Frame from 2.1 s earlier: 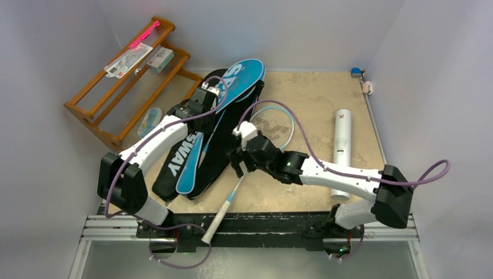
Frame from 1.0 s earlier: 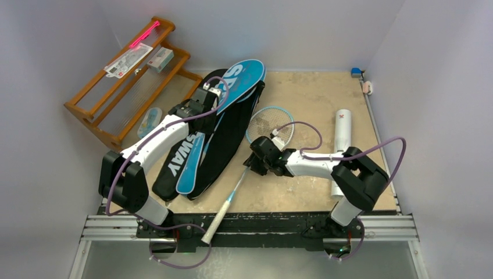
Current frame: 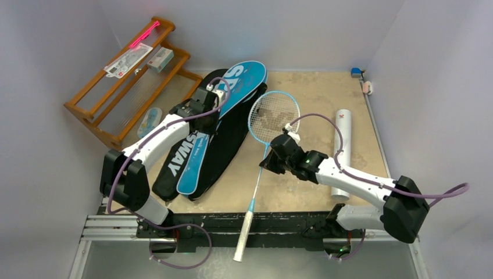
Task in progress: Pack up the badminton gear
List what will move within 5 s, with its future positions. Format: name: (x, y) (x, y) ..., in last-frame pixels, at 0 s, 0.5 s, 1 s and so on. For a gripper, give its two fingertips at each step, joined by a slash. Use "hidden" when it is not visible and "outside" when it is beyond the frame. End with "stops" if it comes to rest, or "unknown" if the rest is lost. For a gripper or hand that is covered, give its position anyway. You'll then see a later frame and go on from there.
blue and white badminton racket: (263, 160) (250, 165) (241, 158) (242, 145) (245, 140) (245, 141) (243, 142) (242, 143) (242, 143) (240, 142) hidden
blue SPORT racket bag: (222, 126) (226, 127) (232, 130) (237, 133) (240, 135) stops
robot's left gripper: (214, 131)/(215, 131) (220, 131)/(220, 131) (230, 136)/(231, 136) (236, 141)/(236, 141) (242, 145)/(242, 146) (245, 149)/(245, 149) (237, 152)/(238, 152) (237, 152)/(238, 152) (238, 152)/(238, 152) (238, 152)/(239, 152) (243, 151)/(244, 152)
robot's right gripper: (262, 165)/(262, 165) (249, 167)/(249, 167) (239, 157)/(239, 157) (244, 137)/(244, 137) (248, 127)/(248, 127) (243, 126)/(247, 129) (251, 143)/(257, 146) (238, 173)/(244, 174) (236, 178)/(240, 179) (234, 175)/(236, 176) (228, 174)/(231, 175)

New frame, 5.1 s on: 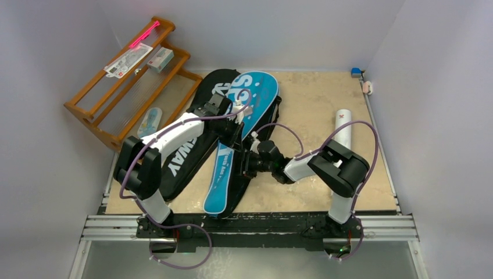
blue SPORT racket bag: (240, 137) (241, 138) (242, 139) (243, 142) (244, 142) (249, 146) (257, 159) stops
robot's left gripper: (243, 151)/(243, 151) (237, 153)/(238, 154) (242, 158)/(242, 158) (244, 161)/(245, 162) (244, 163)/(245, 163) (243, 160)/(249, 165) (251, 158)/(265, 172) (255, 167)/(273, 180) (258, 172)/(276, 185) (262, 173)/(282, 186) (259, 179)/(261, 180)
robot's right gripper: (227, 173)/(231, 174) (244, 155)/(250, 157) (284, 116)/(294, 125) (286, 97)/(295, 105) (282, 102)/(285, 105) (296, 98)/(296, 98) (308, 108)/(308, 108) (309, 114)/(309, 114) stops

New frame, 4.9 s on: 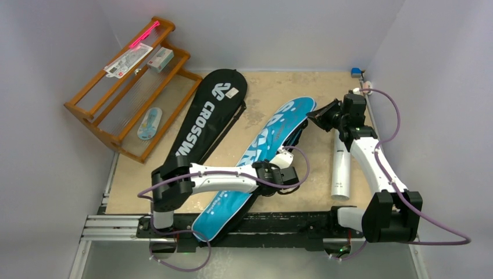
blue SPORT racket bag: (257, 163) (259, 150) (255, 143) (248, 140) (245, 142) (244, 143) stops
robot's left gripper: (259, 179)/(265, 183) (260, 162)/(261, 162) (235, 127)/(236, 128) (253, 150)/(262, 156) (285, 167)/(287, 168) (282, 157)/(283, 158) (284, 156)/(286, 156) (287, 153)/(292, 156) (291, 152)/(295, 154) (294, 150)/(295, 151) (284, 153)/(285, 153)
robot's right gripper: (308, 115)/(308, 115) (329, 114)/(329, 114) (318, 127)/(318, 127) (309, 143)/(309, 143) (303, 145)/(303, 145) (303, 146)/(303, 146) (303, 146)/(303, 146) (302, 145)/(302, 145) (302, 145)/(302, 145) (302, 144)/(302, 144) (300, 147)/(300, 147)

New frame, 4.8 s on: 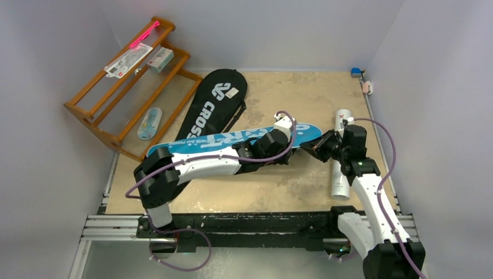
robot's left gripper: (290, 152)/(290, 152) (281, 154)/(282, 155) (277, 159)/(278, 159) (265, 169)/(267, 170) (272, 160)/(275, 161) (275, 156)/(276, 156) (271, 151)/(272, 151) (275, 150)/(277, 151) (278, 148)/(280, 150) (282, 148)/(285, 151) (285, 145)/(288, 148)

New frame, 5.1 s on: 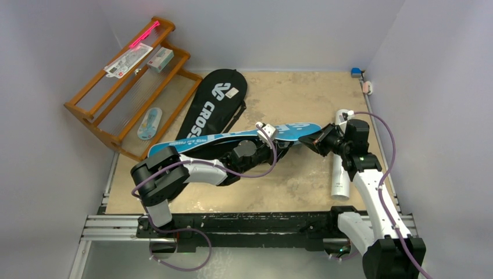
blue SPORT racket bag: (241, 143) (241, 143) (240, 142) (240, 141) (240, 141) (242, 139) (249, 137) (258, 138) (258, 145) (258, 143) (261, 142)
robot's left gripper: (285, 145)/(287, 147) (284, 145)/(285, 145) (286, 149)/(286, 149) (288, 149)/(290, 150) (288, 148)/(289, 148) (283, 149)/(284, 149) (258, 158)/(258, 158) (233, 169)/(233, 169) (224, 177)/(224, 177) (230, 173)/(231, 173) (230, 172)/(230, 172)
robot's right gripper: (299, 139)/(299, 139) (300, 139)/(300, 139) (299, 140)/(299, 140) (299, 140)/(299, 140) (299, 139)/(299, 139) (301, 140)/(301, 140) (310, 135)/(310, 135) (336, 108)/(336, 108) (318, 97)/(325, 111) (281, 151)/(291, 164) (279, 157)/(282, 163)

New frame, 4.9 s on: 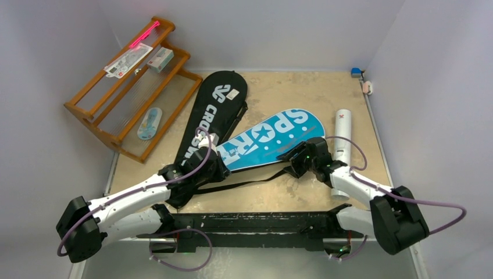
blue SPORT racket bag: (260, 143) (269, 132) (276, 121) (275, 113) (269, 113) stops
white shuttlecock tube: (342, 154) (342, 154) (342, 154) (342, 154) (342, 154) (342, 154) (342, 154) (326, 155) (296, 157) (266, 159) (265, 159)
robot's left gripper: (230, 172)/(230, 172) (229, 172)/(229, 172) (222, 180)/(223, 179) (218, 191)/(219, 191) (214, 184)/(228, 183) (213, 158)/(230, 162) (209, 144)/(228, 149) (205, 142)/(225, 146) (199, 141)/(219, 144) (176, 132)/(202, 134) (156, 140)/(179, 134)
robot's right gripper: (278, 157)/(284, 167) (287, 134)/(287, 134) (303, 108)/(303, 108) (303, 94)/(303, 94) (287, 89)/(297, 98) (305, 87)/(321, 93) (330, 114)/(351, 122) (333, 127)/(350, 137) (293, 114)/(313, 120) (305, 133)/(327, 132) (314, 121)/(335, 120)

